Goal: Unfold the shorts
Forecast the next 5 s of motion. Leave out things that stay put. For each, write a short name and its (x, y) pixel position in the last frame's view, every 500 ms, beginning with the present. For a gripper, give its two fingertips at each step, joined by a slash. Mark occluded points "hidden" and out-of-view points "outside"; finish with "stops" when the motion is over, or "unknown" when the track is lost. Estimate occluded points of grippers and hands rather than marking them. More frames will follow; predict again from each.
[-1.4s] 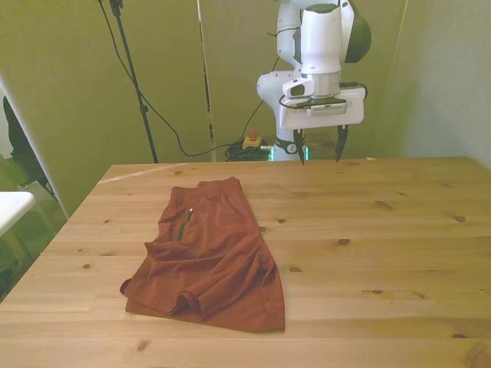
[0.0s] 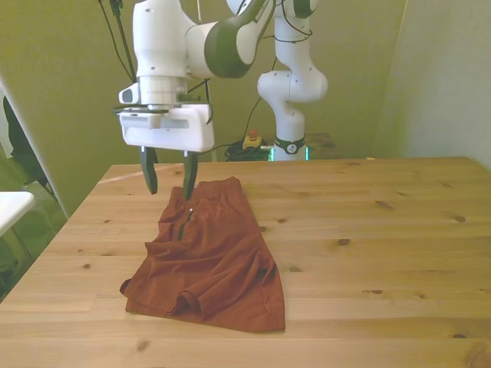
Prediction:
rust-red shorts: (213, 264) (213, 264) (213, 264) (213, 264) (214, 264) (214, 264) (215, 264) (225, 264) (248, 266) (256, 267) (257, 268)
gripper: (157, 190)/(187, 196) (126, 222)/(149, 231) (131, 247)/(154, 257) (145, 259)/(163, 266) (156, 265)/(164, 269) (162, 264)/(162, 264) (194, 238)/(194, 238) (309, 241)/(309, 241) (368, 245)/(368, 245) (376, 250)/(376, 250) (362, 232)/(375, 233)

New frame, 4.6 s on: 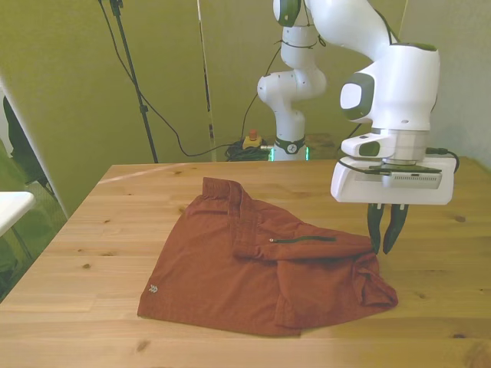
rust-red shorts: (257, 268) (257, 268) (257, 268) (257, 268) (257, 268) (257, 268) (257, 268) (257, 268) (258, 268) (261, 265) (272, 257)
gripper: (378, 249)/(380, 249) (346, 221)/(365, 222) (255, 203)/(292, 201) (223, 224)/(258, 212) (215, 248)/(250, 231) (227, 260)/(260, 242) (237, 263)/(264, 247) (243, 262)/(257, 254) (252, 255)/(254, 254) (291, 219)/(291, 219) (326, 184)/(326, 184)

